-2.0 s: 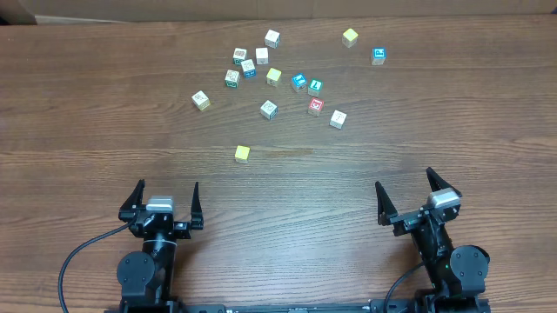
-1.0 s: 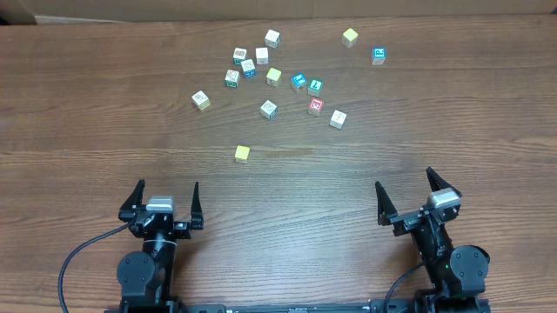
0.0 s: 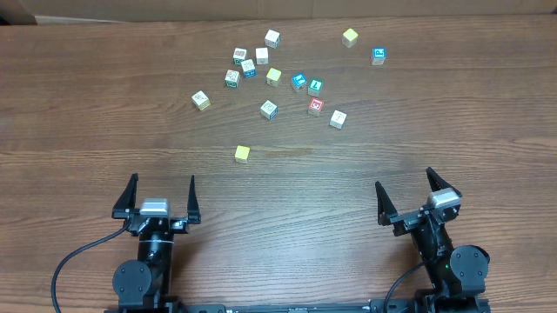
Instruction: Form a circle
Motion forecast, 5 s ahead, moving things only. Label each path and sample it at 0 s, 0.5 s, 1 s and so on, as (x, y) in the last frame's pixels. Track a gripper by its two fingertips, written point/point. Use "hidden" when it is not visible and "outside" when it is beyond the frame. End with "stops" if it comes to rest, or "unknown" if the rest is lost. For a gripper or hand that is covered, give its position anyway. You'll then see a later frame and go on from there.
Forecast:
robot's left gripper: (137, 176)/(188, 178) (103, 173)/(168, 175) (89, 106)/(163, 121) (155, 105)/(196, 109) (195, 134)/(196, 134) (230, 158)/(230, 158) (249, 169)/(249, 169) (239, 152)/(239, 152) (234, 138)/(243, 137) (229, 133)/(245, 132) (233, 135)/(240, 135)

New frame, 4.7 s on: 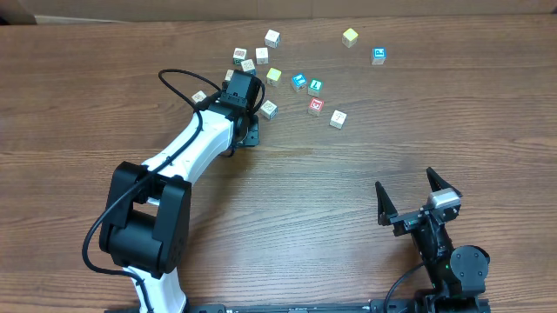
robot's left gripper: (228, 136)/(244, 135) (229, 135)/(244, 135) (227, 132)/(247, 131) (232, 135)/(242, 134) (235, 130)/(242, 130) (229, 133)/(246, 132) (233, 133)/(243, 132) (239, 115)/(245, 114) (231, 112)/(252, 110) (208, 30)/(230, 28) (206, 38)/(243, 38)

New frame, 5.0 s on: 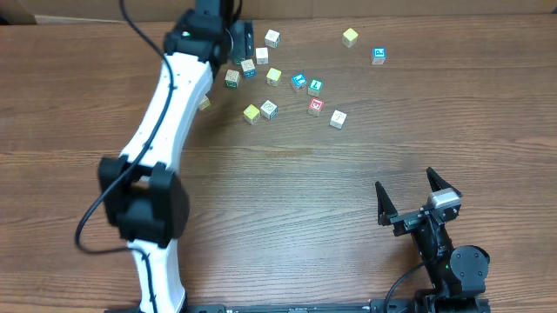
white block with green side: (231, 78) hidden hidden hidden hidden hidden hidden hidden hidden (216, 102) (226, 127)
robot's left gripper: (206, 38)/(243, 38) (221, 66)/(247, 66) (226, 75)/(244, 76) (228, 75)/(240, 75) (228, 75)/(239, 75) (228, 75)/(239, 75) (229, 75)/(238, 75) (226, 66)/(233, 66) (215, 64)/(223, 64) (210, 90)/(218, 90) (219, 118)/(228, 118)

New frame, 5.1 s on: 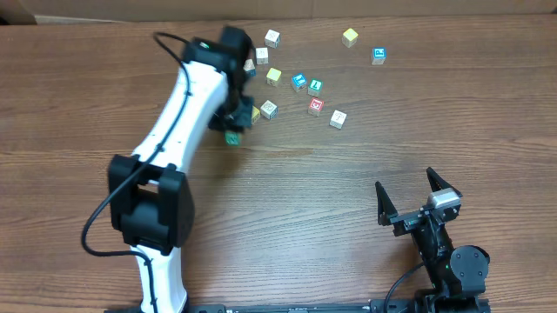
white block with green side: (232, 136) (274, 170) (289, 170) (293, 170) stops
robot's left gripper: (227, 128)/(237, 129) (270, 162)/(279, 165) (286, 163)/(296, 167) (287, 162)/(299, 166) (287, 162)/(300, 166) (285, 164)/(298, 168) (285, 166)/(302, 170) (289, 166)/(303, 170) (289, 167)/(302, 170) (290, 168)/(300, 170) (285, 168)/(304, 172)

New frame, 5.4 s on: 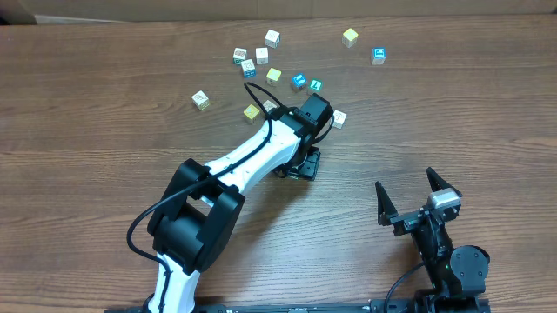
robot's left gripper: (282, 167)/(307, 172) (284, 83)/(310, 87) (278, 80)/(278, 80) (269, 118)/(271, 118) (274, 104)/(276, 104) (270, 113)/(272, 113) (271, 112)/(273, 112) (273, 113)/(275, 113) (269, 119)/(271, 119) (247, 121)/(251, 121) (255, 83)/(260, 83)

